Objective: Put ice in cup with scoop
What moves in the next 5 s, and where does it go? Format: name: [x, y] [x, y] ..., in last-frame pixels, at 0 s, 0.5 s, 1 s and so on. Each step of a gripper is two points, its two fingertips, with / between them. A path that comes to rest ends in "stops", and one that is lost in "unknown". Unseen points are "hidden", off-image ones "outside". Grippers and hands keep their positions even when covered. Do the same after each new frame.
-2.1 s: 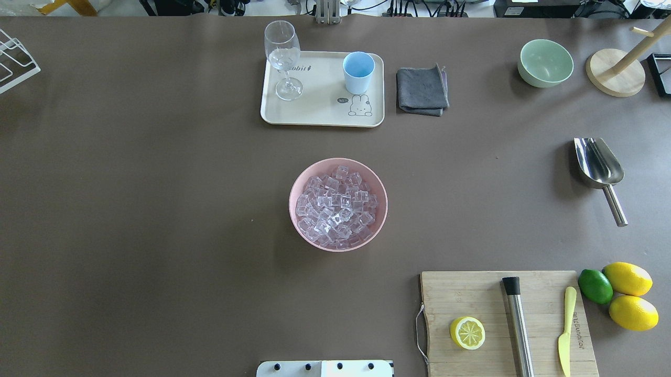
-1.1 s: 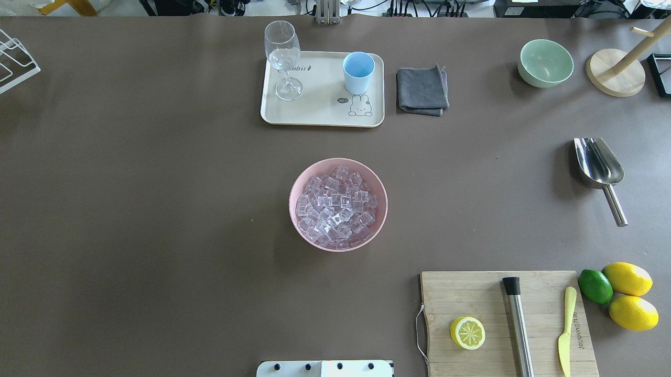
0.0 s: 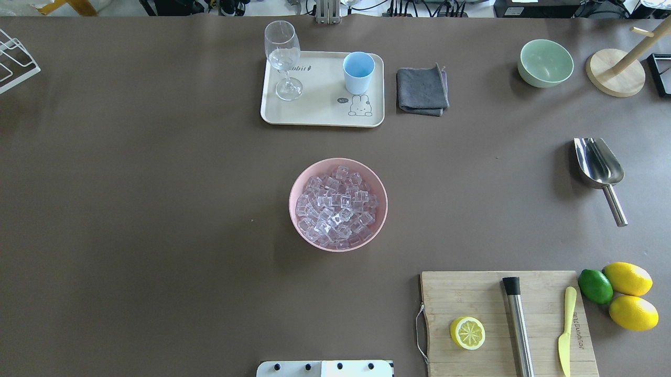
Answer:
metal scoop: [601, 175] [601, 175] [601, 175] [601, 175] [601, 175] [601, 175] [601, 175] [601, 176] [610, 153] [600, 112] [563, 95]
robot's left gripper: outside [19, 130]/[52, 149] [153, 161]/[169, 193] [215, 175]/[222, 210] [246, 190]/[246, 227] [267, 192]/[263, 229] [277, 187]/[274, 224] [282, 190]/[282, 225] stops
robot's right gripper: outside outside [643, 144]/outside [615, 165]/[652, 166] [607, 185]/[642, 186] [593, 204]/[628, 204] [587, 212]/[622, 211] [601, 217]/[611, 217] [613, 200]/[622, 200] [612, 162]/[621, 159] [596, 138]/[601, 131]

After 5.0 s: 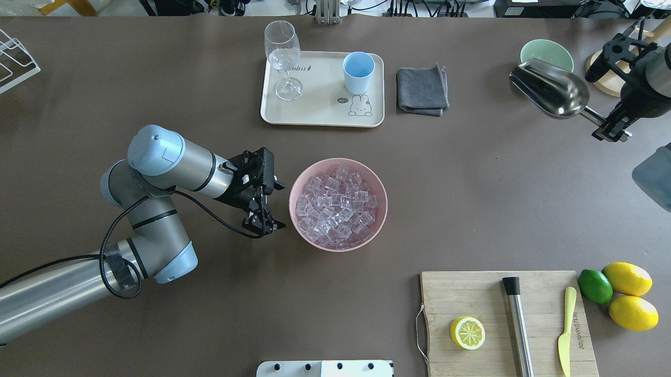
metal scoop: [563, 95] [531, 121] [497, 159] [466, 167] [436, 171] [418, 186] [404, 190] [398, 190] [390, 190] [385, 191] [384, 192]
robot's left gripper: [283, 192]/[282, 227] [290, 194]/[290, 230] [295, 196]/[296, 231] [296, 195]/[297, 231] [296, 195]/[297, 231] [296, 194]/[297, 231] [297, 193]/[298, 230] [295, 192]/[295, 229] stops
robot's right gripper: [595, 138]/[601, 131] [576, 140]/[576, 130] [555, 162]/[552, 151] [520, 161]/[516, 152] [487, 154]/[483, 145] [468, 172]/[465, 163] [457, 180]/[454, 171] [451, 180]/[448, 170] [441, 181]/[439, 172] [437, 190]/[436, 181] [443, 198]/[442, 189]

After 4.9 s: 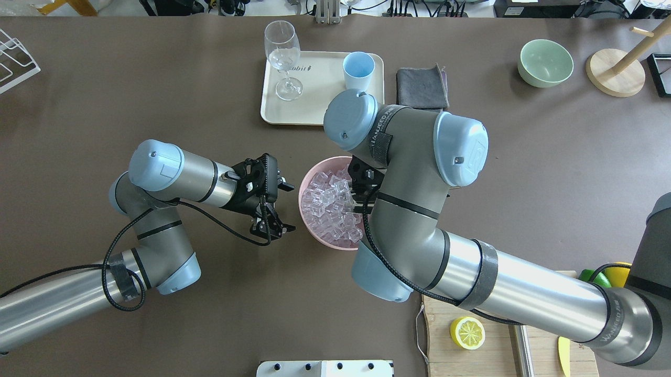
metal scoop: [385, 192] [382, 192] [368, 190] [364, 190] [359, 187] [355, 184] [360, 185] [382, 176] [422, 151] [448, 123] [439, 95]
pink bowl of ice: [347, 203] [346, 199] [339, 200] [339, 199] [335, 198] stops
clear ice cubes: [335, 191] [333, 187] [323, 185] [321, 184] [318, 182] [317, 179] [327, 180] [366, 177] [425, 159] [451, 133] [449, 110]
robot's left gripper: [292, 193]/[292, 229] [291, 193]/[292, 229] [291, 193]/[291, 229] [290, 193]/[291, 230] [290, 194]/[291, 230] [289, 194]/[290, 230] [289, 194]/[290, 230] [289, 193]/[290, 229] [275, 183]/[277, 219] [241, 175]/[247, 211] [168, 139]/[184, 171]
robot's right gripper: [444, 196]/[443, 187] [435, 199]/[435, 190] [418, 199]/[418, 190] [416, 202]/[416, 193] [407, 200]/[408, 191] [399, 198]/[400, 189] [407, 201]/[409, 192] [425, 206]/[426, 196] [466, 182]/[469, 172] [488, 173]/[493, 166] [472, 145]/[479, 139]

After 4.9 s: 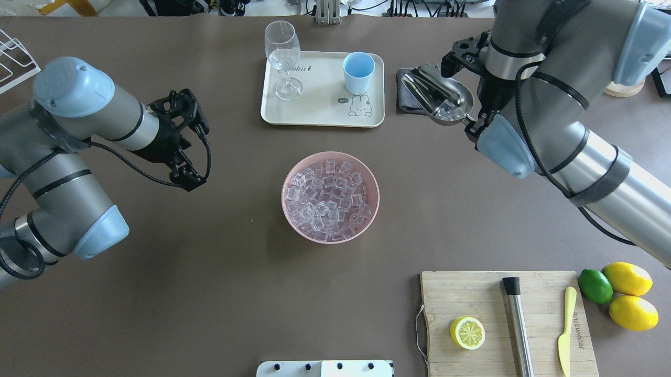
metal scoop: [446, 101] [421, 77] [416, 58] [410, 51] [407, 50] [404, 52] [398, 57] [396, 64] [397, 68] [416, 64] [464, 61]
clear ice cubes: [449, 110] hidden hidden hidden hidden hidden [375, 58] [362, 64] [356, 69] stops
robot's left gripper: [190, 150]/[203, 183] [110, 136]/[131, 164] [5, 140]/[36, 162] outside outside outside outside stops
robot's right gripper: [480, 154]/[486, 148] [452, 121]/[460, 116] [441, 95]/[449, 90] [438, 88]/[446, 82] [433, 86]/[440, 81] [434, 88]/[442, 83] [434, 89]/[440, 84] [432, 92]/[439, 87] [433, 94]/[439, 89] [444, 91]/[450, 85] [498, 100]/[505, 94]

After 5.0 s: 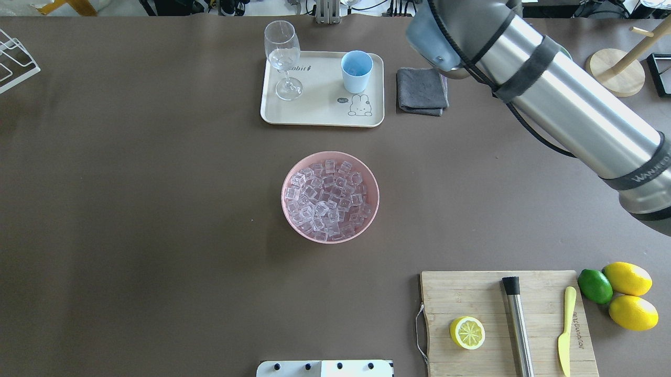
metal scoop: [464, 61] [543, 75] [604, 99] [636, 119] [638, 136] [626, 154] [619, 167] [615, 175] stops
robot's right gripper: [499, 100]/[506, 94] [579, 132]/[589, 127] [624, 166]/[636, 163] [635, 181]/[646, 181] [623, 190]/[632, 191] [609, 203]/[617, 204] [608, 213]/[616, 214] [607, 218]/[615, 220] [597, 211]/[616, 215] [602, 177]/[638, 184] outside

